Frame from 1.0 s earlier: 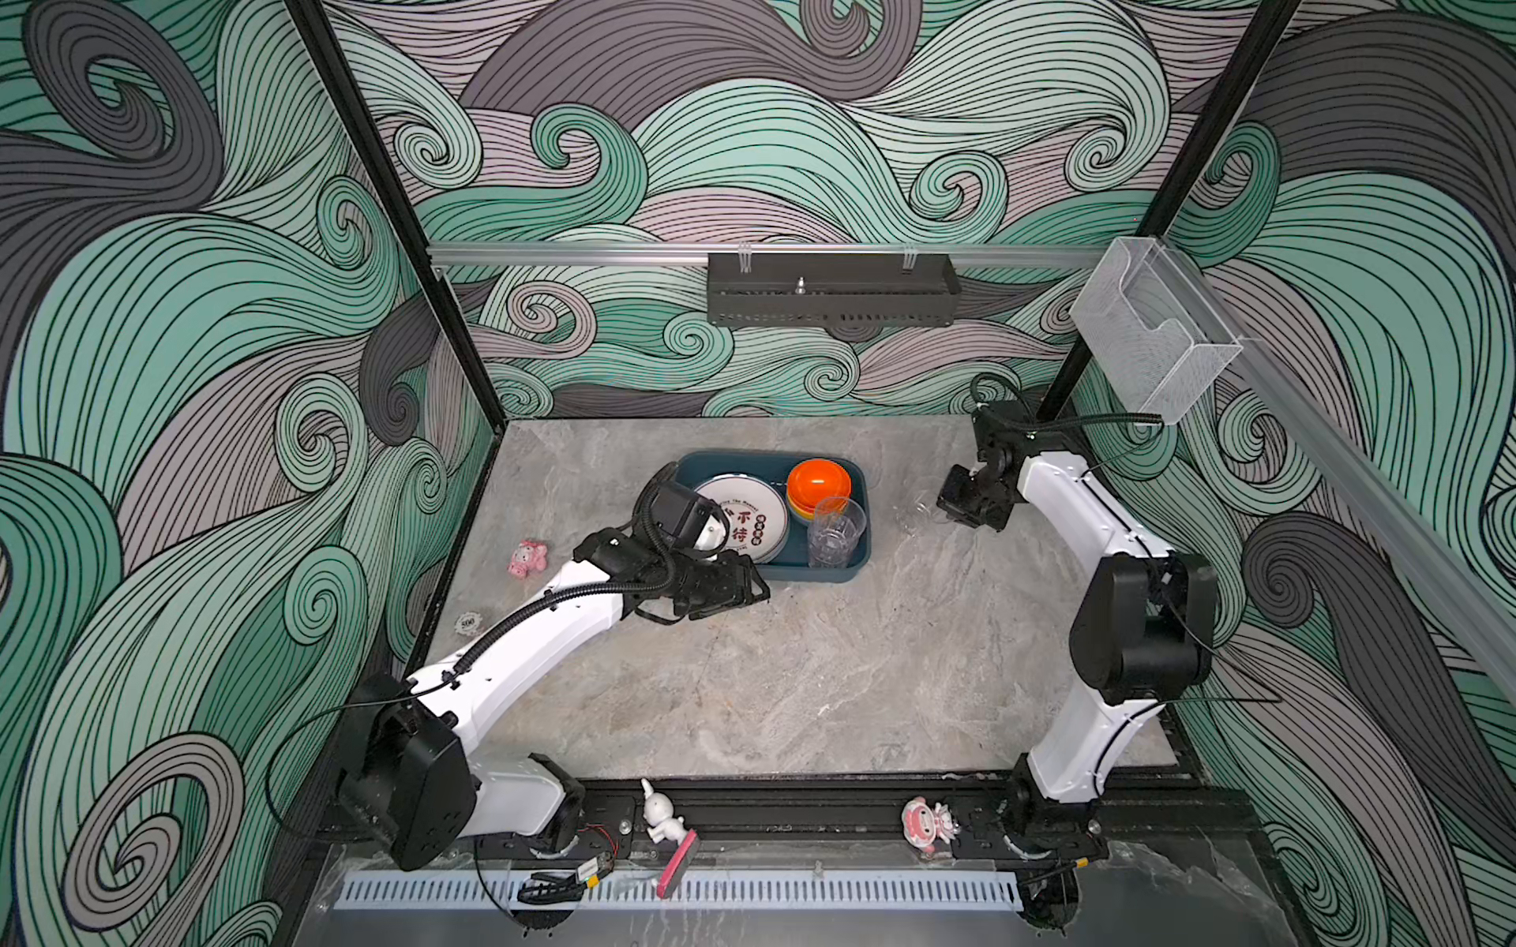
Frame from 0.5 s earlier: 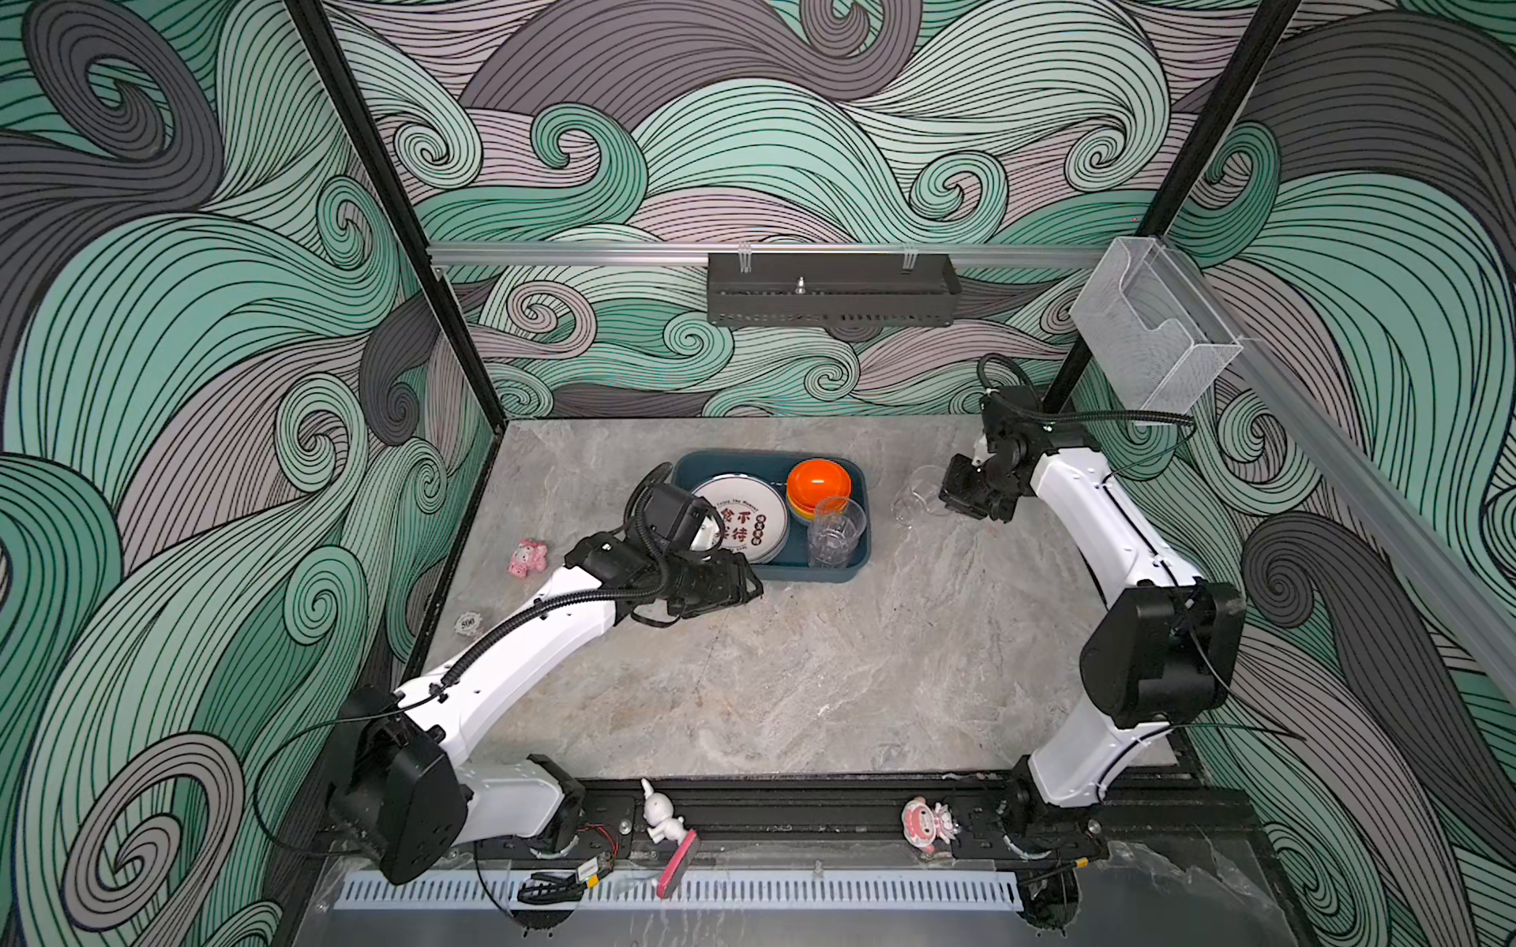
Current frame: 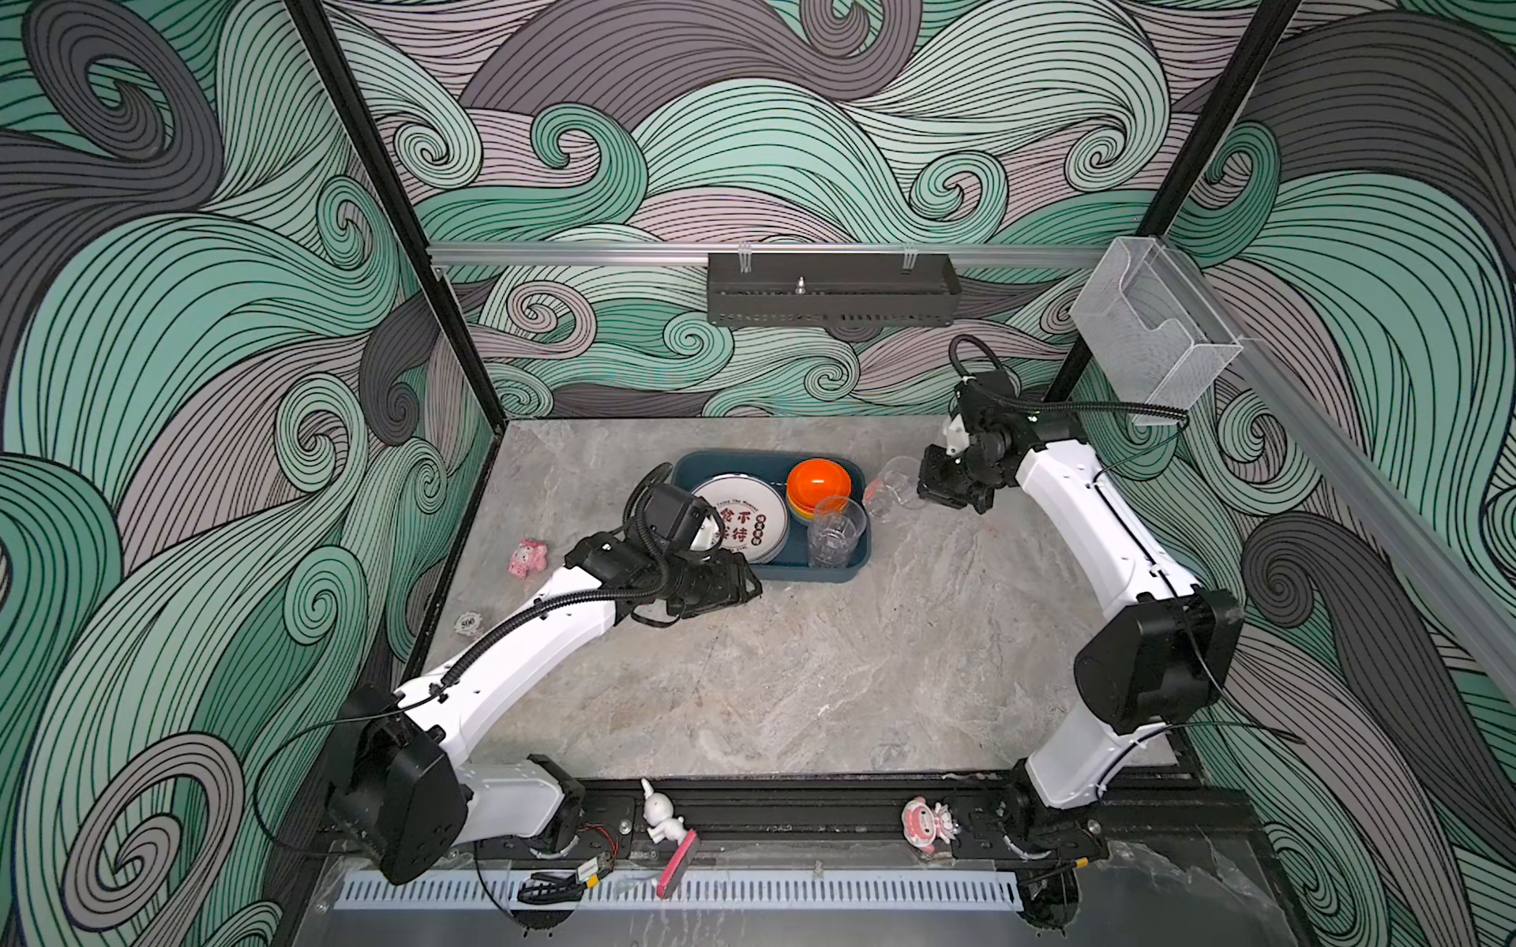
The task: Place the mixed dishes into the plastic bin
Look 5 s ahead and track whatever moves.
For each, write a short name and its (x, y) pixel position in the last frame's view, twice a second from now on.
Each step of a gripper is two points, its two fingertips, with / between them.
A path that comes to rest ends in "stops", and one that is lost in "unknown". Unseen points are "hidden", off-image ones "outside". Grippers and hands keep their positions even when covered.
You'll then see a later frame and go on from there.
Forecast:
clear plastic cup: (891, 490) (867, 488) (848, 495) (846, 497) (842, 505) stops
robot's left gripper: (728, 597)/(760, 589) (727, 600)/(759, 592) (726, 601)/(758, 593) (725, 604)/(757, 596) (725, 604)/(756, 596) (723, 607)/(754, 599) (713, 602)/(750, 594) (656, 569)/(712, 557) (576, 533)/(639, 519) (519, 553)/(580, 536) (521, 557)/(576, 540)
robot's right gripper: (923, 495)/(925, 496) (900, 487)/(903, 488) (881, 493)/(883, 493) (878, 496)/(880, 496) (873, 503)/(875, 503) (865, 509)/(871, 509) (856, 497)/(874, 499) (868, 485)/(909, 489) (929, 504)/(994, 514) (983, 535)/(1046, 553) (969, 546)/(1029, 558)

